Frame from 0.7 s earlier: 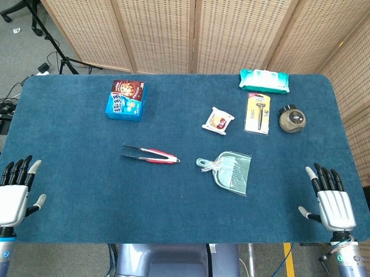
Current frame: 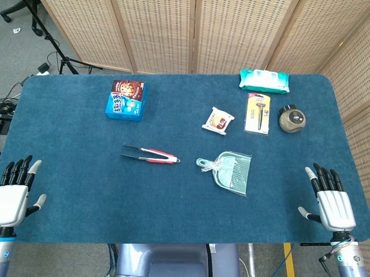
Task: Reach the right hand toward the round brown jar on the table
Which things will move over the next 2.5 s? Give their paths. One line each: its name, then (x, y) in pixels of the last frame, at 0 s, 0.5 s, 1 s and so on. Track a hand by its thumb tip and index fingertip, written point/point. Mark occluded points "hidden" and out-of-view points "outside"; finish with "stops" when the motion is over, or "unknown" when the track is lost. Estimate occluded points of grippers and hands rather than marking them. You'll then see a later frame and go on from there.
right robot hand: (299, 208)/(306, 168) (298, 201)/(305, 161) (291, 172)/(296, 136) (280, 132)/(280, 103) (276, 124)/(275, 98) (272, 132)/(271, 109)

